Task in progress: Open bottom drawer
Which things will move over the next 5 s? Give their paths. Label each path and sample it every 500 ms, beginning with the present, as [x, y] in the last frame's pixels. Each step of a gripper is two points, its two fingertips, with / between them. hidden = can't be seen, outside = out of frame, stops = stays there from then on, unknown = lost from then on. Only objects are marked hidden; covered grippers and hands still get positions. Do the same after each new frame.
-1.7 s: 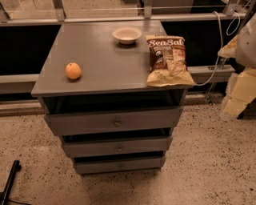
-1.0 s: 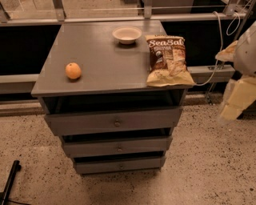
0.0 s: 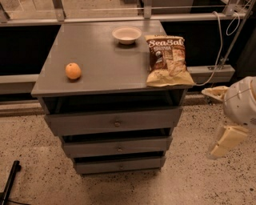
robot gripper: [202, 92]/[210, 157] [176, 119]/[182, 179] [164, 128]/[169, 184] [158, 128]/[163, 180] [152, 127]/[156, 177] [149, 131]/[153, 178] [145, 135]/[150, 180] [143, 149]/[150, 189] [144, 155]/[152, 193] [146, 158]/[154, 195] [148, 162]/[156, 198]

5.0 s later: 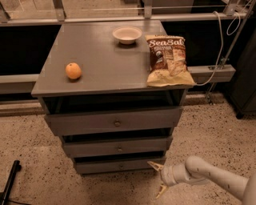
robot gripper: [148, 162]/[156, 198] [144, 159]/[151, 193] [141, 155]/[146, 188] [139, 153]/[143, 184] [139, 153]/[142, 181] [139, 154]/[140, 175] [138, 159]/[139, 174] [138, 161]/[141, 179] [139, 155]/[144, 186] [140, 154]/[144, 185] [141, 157]/[145, 184]

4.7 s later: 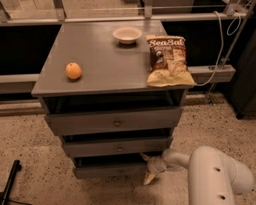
grey wooden drawer with round knob: [120, 166] [120, 167] [120, 168] [120, 170] stops
robot gripper: [140, 153]/[144, 185] [141, 158]/[145, 184] [143, 163]/[145, 184] [141, 169]/[143, 186] [135, 176]/[139, 192] [133, 172]/[141, 194] [137, 168]/[145, 195] [144, 163]/[150, 194] [146, 164]/[149, 189] [145, 168]/[147, 186] [142, 172]/[146, 189]

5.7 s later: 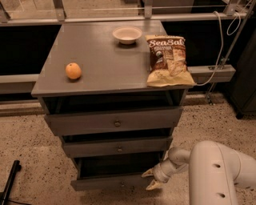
robot gripper: [142, 176]/[146, 189] [143, 178]/[147, 188] [140, 172]/[143, 182] [140, 172]/[143, 182] [142, 176]/[144, 184] [143, 182]/[145, 187] [144, 187]/[146, 190] [142, 181]/[144, 184] [140, 175]/[142, 177] [140, 172]/[141, 174] [141, 171]/[142, 173]

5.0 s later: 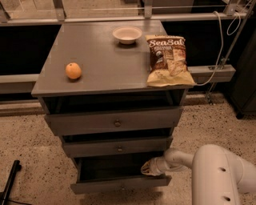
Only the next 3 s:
grey wooden drawer with round knob: [121, 173] [121, 174] [121, 176] [121, 179] [122, 181] stops
robot gripper: [141, 171]/[142, 173] [143, 171]/[144, 174] [142, 176]/[143, 178] [140, 182]/[141, 185] [139, 188]/[140, 191] [140, 187]/[141, 190] [141, 177]/[142, 180]

